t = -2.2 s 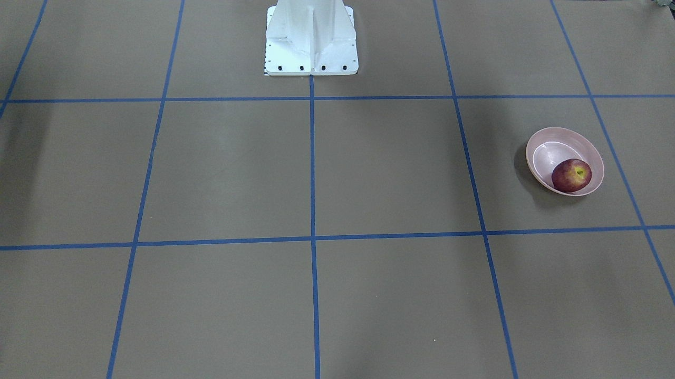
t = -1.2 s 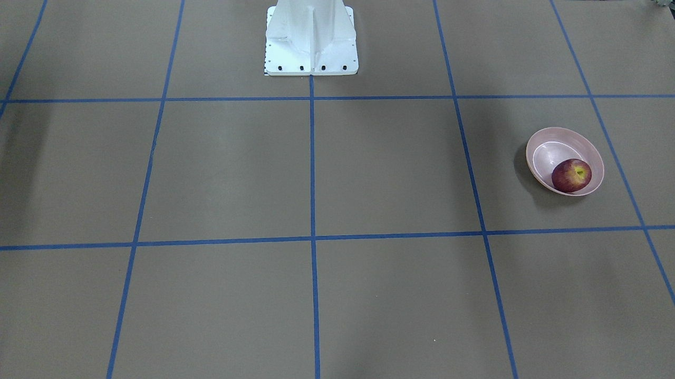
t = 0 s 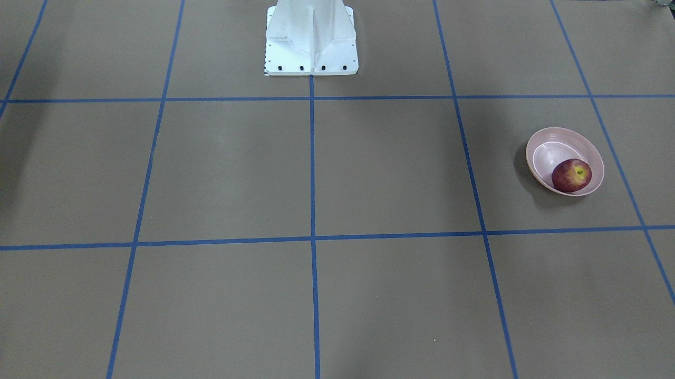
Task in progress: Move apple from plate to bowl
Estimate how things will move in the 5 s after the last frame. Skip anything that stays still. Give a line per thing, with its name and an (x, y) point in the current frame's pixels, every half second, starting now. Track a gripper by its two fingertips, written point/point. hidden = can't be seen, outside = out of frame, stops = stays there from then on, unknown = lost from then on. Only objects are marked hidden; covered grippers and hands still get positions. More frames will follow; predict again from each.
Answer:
robot's right gripper: outside outside outside outside outside outside outside outside outside (124, 203)/(122, 204) (236, 175)/(234, 176)

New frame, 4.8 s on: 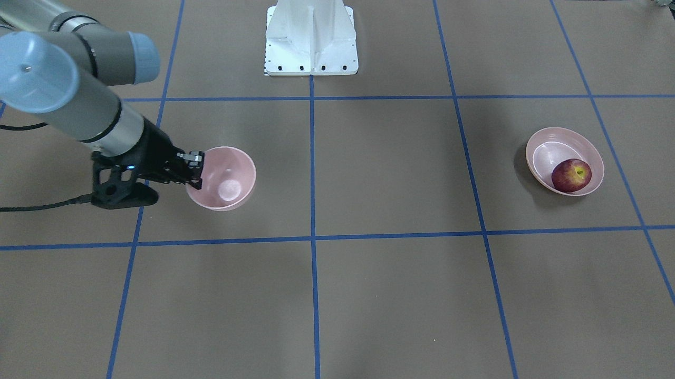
small pink bowl: (221, 178) (291, 176) (303, 184) (310, 193) (315, 201) stops
robot's left gripper: outside outside outside outside outside outside (640, 161)/(601, 163) (612, 171)/(575, 173) (601, 174)/(565, 174) (589, 165)/(555, 163) (595, 169)/(560, 169)
robot's right gripper: (198, 185)/(196, 186) (269, 179)/(267, 179) (286, 200)/(285, 200) (293, 201)/(291, 201) (301, 202)/(285, 204) (306, 201)/(267, 210) (244, 214)/(200, 222) (215, 211)/(170, 221) (206, 213)/(160, 223) (202, 213)/(157, 223) (207, 211)/(162, 221)

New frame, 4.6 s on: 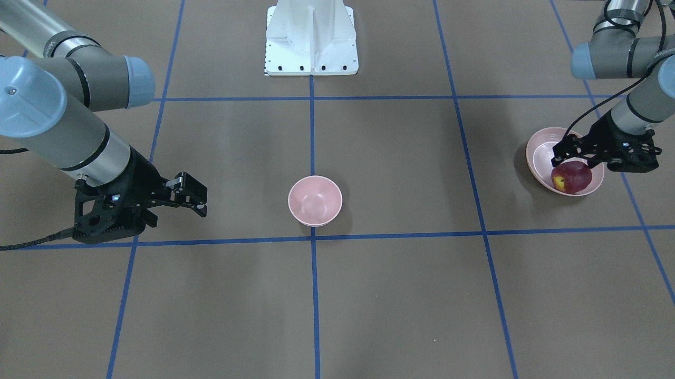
red apple: (572, 177) (571, 178) (571, 178) (571, 178) (571, 174) (538, 177) (449, 197) (377, 200) (326, 202) (313, 203) (301, 204)
robot's left gripper: (590, 165)/(556, 163) (596, 171)/(561, 171) (597, 172)/(562, 172) (590, 173)/(563, 174) (593, 166)/(566, 165) (573, 168)/(545, 169) (457, 192)/(429, 196) (368, 192)/(339, 197) (340, 195)/(312, 199) (333, 191)/(305, 195) (338, 181)/(302, 186)
robot's right gripper: (204, 212)/(159, 223) (207, 211)/(162, 221) (209, 211)/(164, 221) (209, 210)/(165, 220) (210, 210)/(165, 220) (187, 215)/(141, 226) (137, 222)/(89, 235) (120, 224)/(73, 236) (120, 224)/(72, 236) (120, 224)/(73, 236) (114, 225)/(65, 239)

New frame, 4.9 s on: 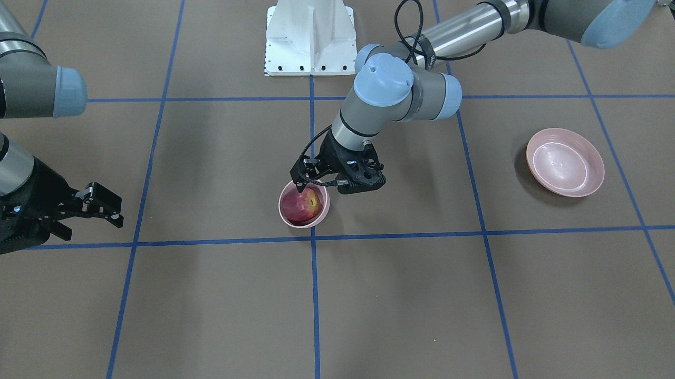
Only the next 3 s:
robot's left gripper: (336, 183)/(300, 188) (377, 176)/(338, 179) (486, 172)/(441, 169) (636, 165)/(584, 164) outside outside outside
robot's right gripper: (118, 224)/(70, 237) (71, 235)/(18, 248) outside outside outside outside outside

